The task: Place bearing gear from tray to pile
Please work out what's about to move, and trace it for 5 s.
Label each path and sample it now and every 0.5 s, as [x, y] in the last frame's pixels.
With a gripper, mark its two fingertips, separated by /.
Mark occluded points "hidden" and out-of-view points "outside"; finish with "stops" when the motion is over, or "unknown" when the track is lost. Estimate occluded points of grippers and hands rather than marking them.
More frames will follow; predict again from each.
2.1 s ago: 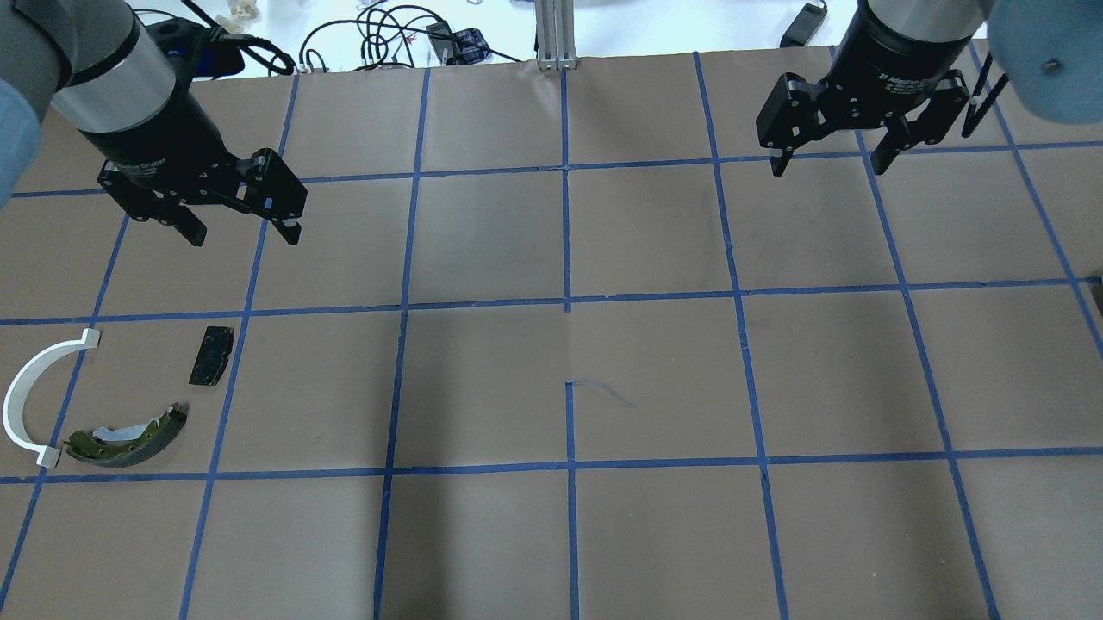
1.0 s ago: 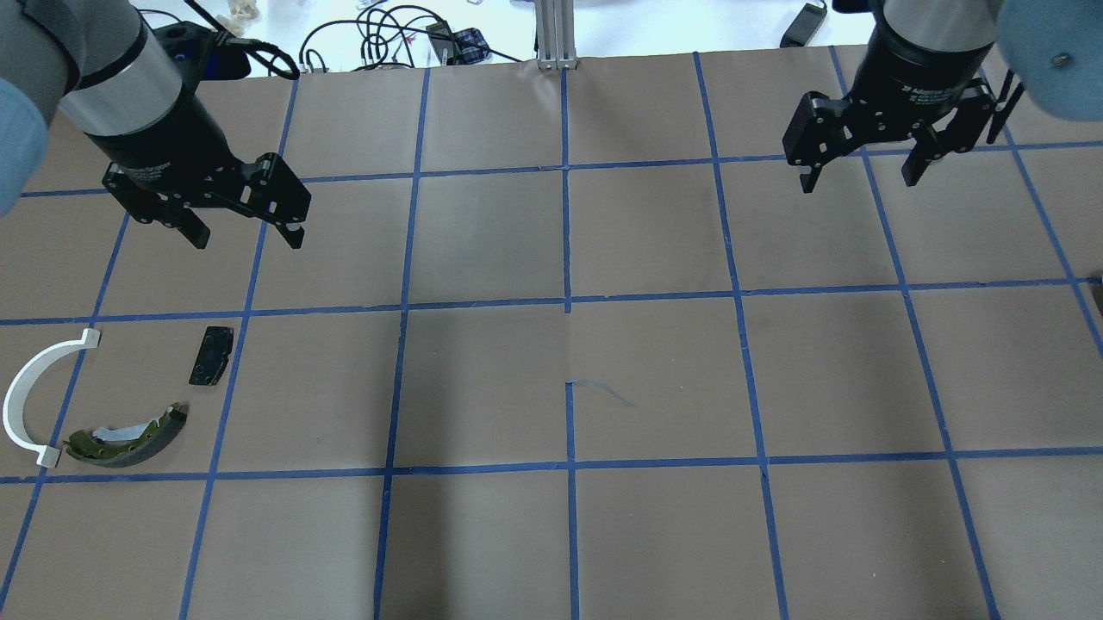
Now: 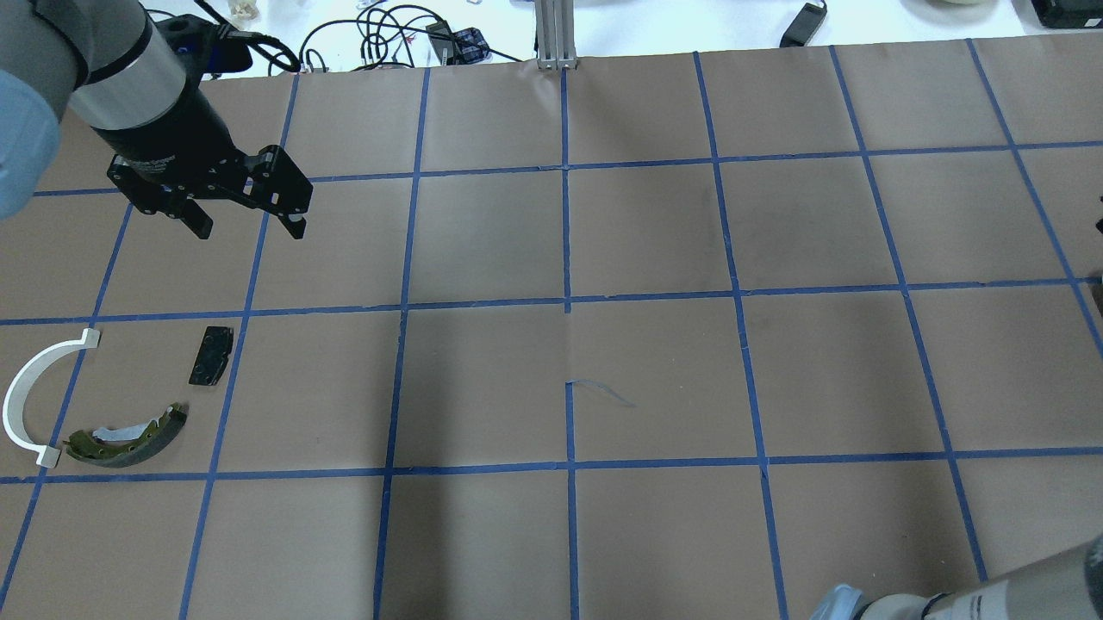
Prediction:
robot's right gripper: outside outside outside outside outside outside outside outside outside outside [1080, 238]/[1096, 233]

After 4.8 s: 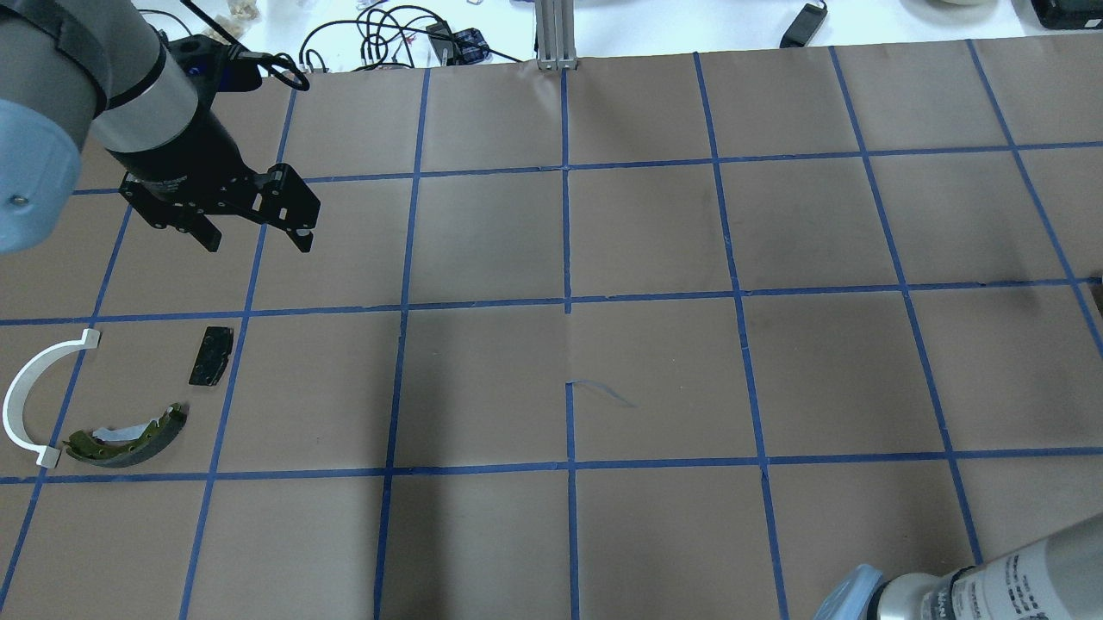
small black bearing gear: hidden [894, 214] [731, 243] [585, 277] [558, 298] stops
robot's left gripper: [226, 244]/[309, 244] [227, 244]/[309, 244] [228, 243]/[311, 243] [235, 244]/[316, 244] [230, 244]/[310, 243] [243, 247]/[321, 245] [346, 228]/[416, 229] [460, 241]/[523, 247] [504, 264]/[562, 273] [525, 285]/[576, 294] [532, 290]/[577, 299]
robot's right gripper: outside [933, 212]/[948, 207] [714, 229]/[730, 228] [581, 280]/[597, 282] [561, 289]/[591, 293] [599, 237]/[660, 239] [727, 198]/[789, 190] [907, 193]/[967, 174] outside outside outside

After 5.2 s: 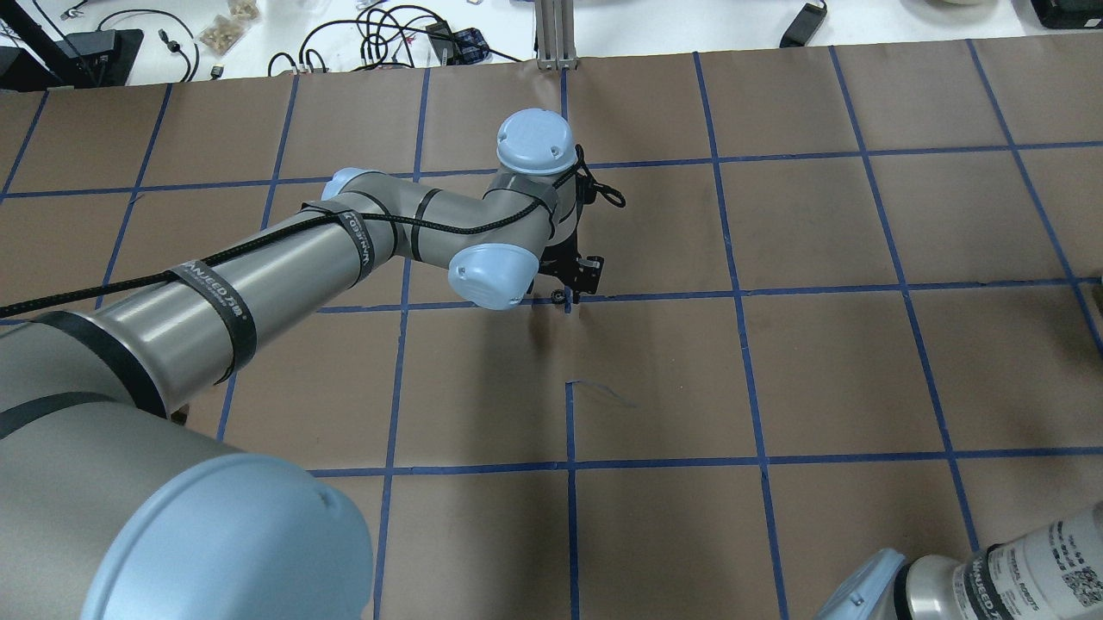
small black bearing gear: [558, 298] [558, 298] [557, 297] [517, 256] [381, 194] [233, 197] [145, 257] [147, 307] [152, 353] [157, 360] [161, 364]
small black bearing gear: hidden hidden hidden hidden hidden hidden hidden hidden [685, 258] [570, 305] [569, 342]
robot's left gripper: [533, 290]/[576, 299] [537, 290]/[576, 298] [547, 293]/[566, 297] [530, 254]/[545, 256] [381, 191]/[397, 194] [231, 197]/[247, 198] [144, 258]/[160, 259] [141, 316]/[157, 315] [151, 354]/[166, 353] [156, 361]/[171, 360] [149, 358]/[177, 357]
robot's right gripper: outside outside outside outside outside outside outside [925, 237]/[936, 224] [684, 264]/[700, 255] [582, 312]/[599, 305] [573, 320]/[592, 313]

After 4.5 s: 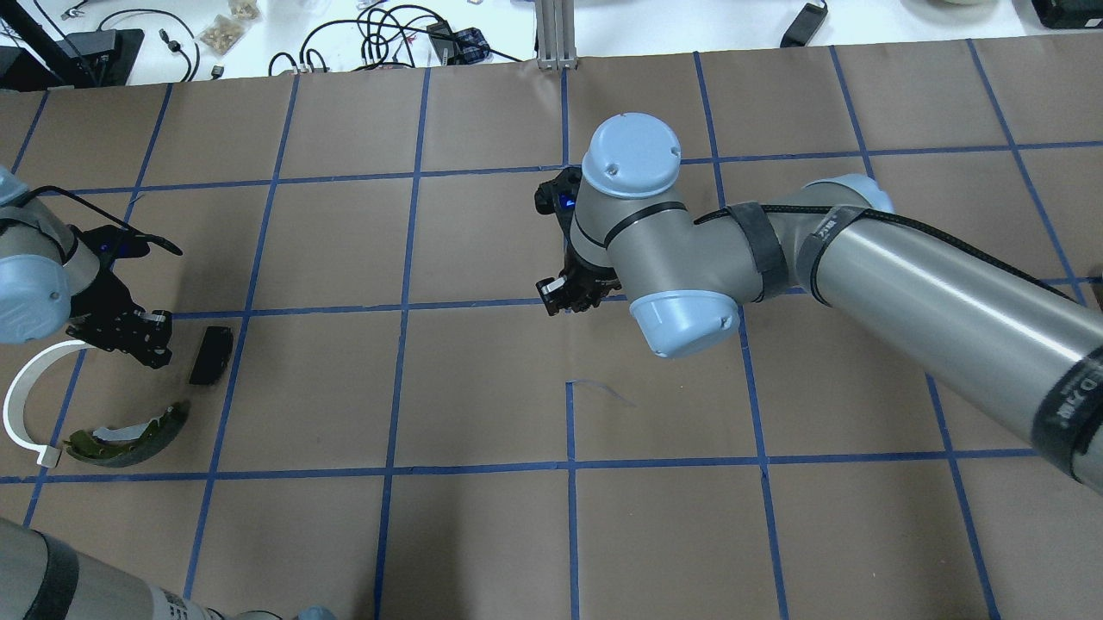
small black bearing gear: [567, 307] [569, 343] [570, 375] [568, 373] [567, 372] [565, 370] [565, 370] [565, 370] [565, 370] [560, 371] [553, 366]
robot's left gripper: [156, 361]/[171, 360] [148, 358]/[177, 357] [141, 314]/[200, 310] [230, 257]/[292, 258] [353, 255]/[414, 264] [451, 287]/[513, 291] [505, 322]/[566, 326] [518, 350]/[579, 355] [530, 359]/[580, 363] [536, 362]/[578, 366] [550, 362]/[564, 363]
robot's right gripper: [581, 312]/[599, 306] [572, 320]/[592, 313] [564, 306]/[622, 285] [628, 214]/[699, 194] [758, 169]/[853, 158] [777, 187]/[872, 184] [770, 172]/[866, 169] stops

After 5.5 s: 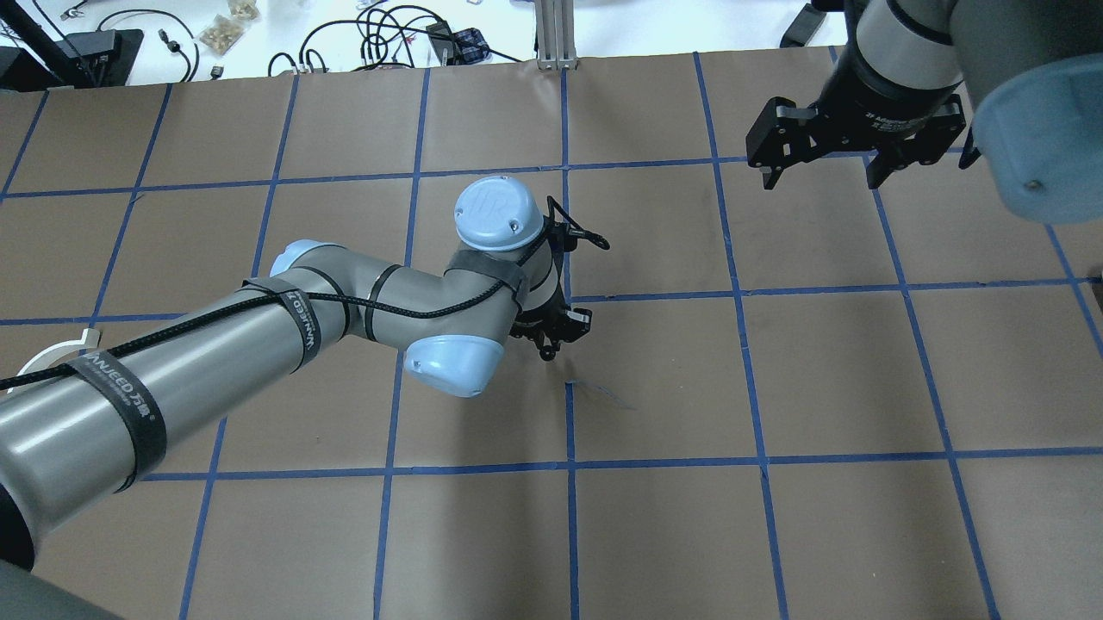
small black bearing gear: [548, 353] [447, 317] [286, 301] [164, 296] [150, 319] [137, 342] [136, 356] [145, 363] [149, 368] stops
robot's left gripper: [544, 344]/[557, 345] [461, 278]/[473, 278] [284, 248]/[295, 249] [152, 296]/[164, 296] [123, 332]/[134, 331] [130, 342]/[140, 341] [144, 353]/[154, 352] [152, 358]/[162, 357] [154, 362]/[165, 361] [150, 363]/[165, 362] [113, 344]/[159, 341]

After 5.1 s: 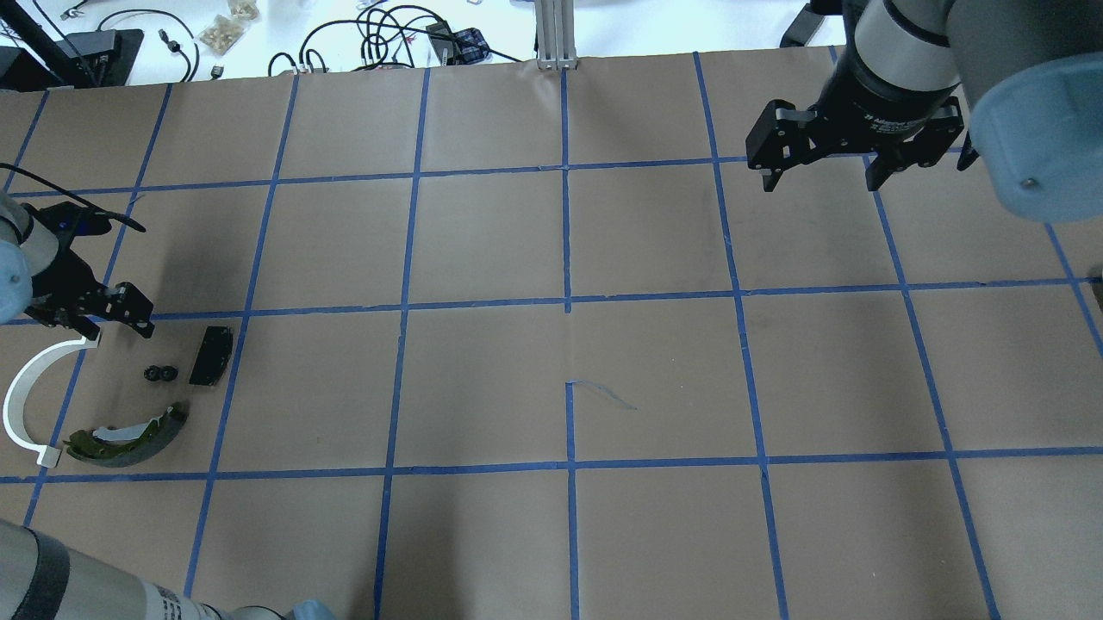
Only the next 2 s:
robot's left gripper: [106, 338]/[155, 336] [88, 283]/[153, 279] [119, 217]/[193, 214] [210, 195]/[288, 195] [263, 219]/[343, 219]

